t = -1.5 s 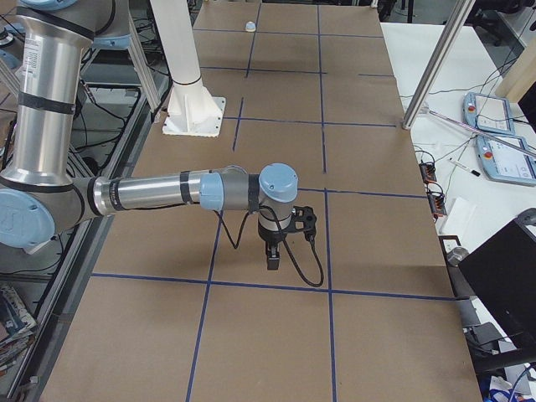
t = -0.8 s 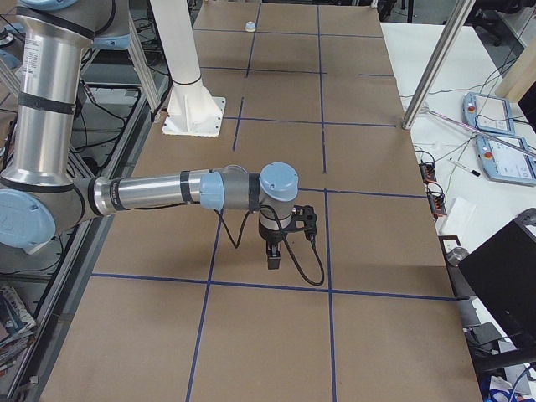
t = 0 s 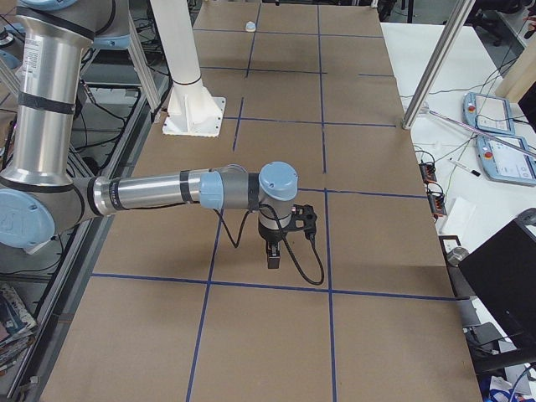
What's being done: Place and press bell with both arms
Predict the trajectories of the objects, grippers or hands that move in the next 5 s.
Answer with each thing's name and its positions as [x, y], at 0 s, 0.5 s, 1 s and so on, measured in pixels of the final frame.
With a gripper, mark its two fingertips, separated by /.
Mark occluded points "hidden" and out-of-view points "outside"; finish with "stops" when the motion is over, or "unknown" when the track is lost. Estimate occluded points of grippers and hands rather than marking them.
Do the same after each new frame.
small blue and white bell: [250, 27] [250, 27] [250, 27] [250, 27] [250, 27] [250, 27] [255, 26] [269, 21] [290, 27] [309, 37] [325, 55]
robot's left gripper: outside/[278, 5] [269, 10]/[265, 17] [260, 22]/[256, 28] [254, 24]/[249, 30] [253, 24]/[248, 30] [252, 25]/[247, 30] [254, 26]/[250, 30] [270, 21]/[267, 26] [288, 27]/[286, 31] [309, 33]/[308, 38] [323, 54]/[323, 60]

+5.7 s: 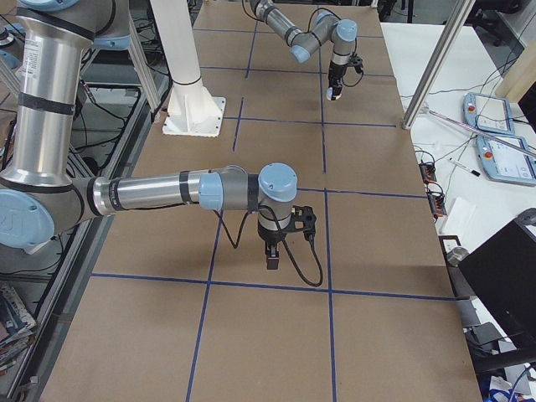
small blue and white bell: [333, 94] [325, 111] [320, 118] stops
robot's left gripper: [330, 91]/[333, 100] [321, 112]/[323, 121] [318, 115]/[320, 124] [315, 115]/[317, 124] [314, 114]/[316, 124] [318, 102]/[321, 114] [325, 69]/[325, 80] [327, 34]/[325, 43] [314, 4]/[312, 11] outside outside
robot's right gripper: [269, 238]/[271, 265] [269, 239]/[271, 266] [269, 239]/[270, 267] [269, 240]/[270, 268] [269, 241]/[270, 268] [269, 240]/[271, 268] [270, 239]/[272, 267] [270, 238]/[272, 266] [275, 234]/[278, 262] [286, 222]/[291, 249] [310, 174]/[317, 197]

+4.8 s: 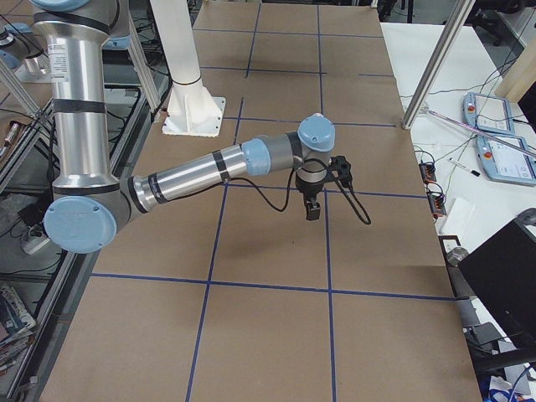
robot's right gripper: [303, 193]/[309, 218] [313, 138]/[319, 158] [310, 108]/[312, 123] [320, 97]/[321, 107] [321, 107]/[321, 108] [317, 113]/[317, 113] [316, 116]/[316, 116] [317, 114]/[317, 114] [324, 104]/[324, 105] [333, 114]/[335, 127] [331, 160]/[338, 179]

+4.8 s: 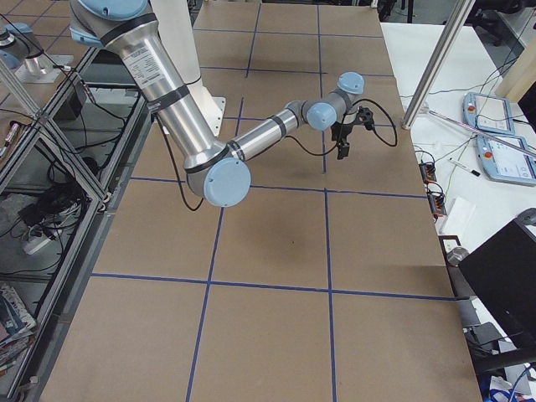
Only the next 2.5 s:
robot's right gripper: [333, 142]/[339, 159] [319, 202]/[328, 225] [292, 252]/[299, 281] [286, 266]/[290, 296] stops

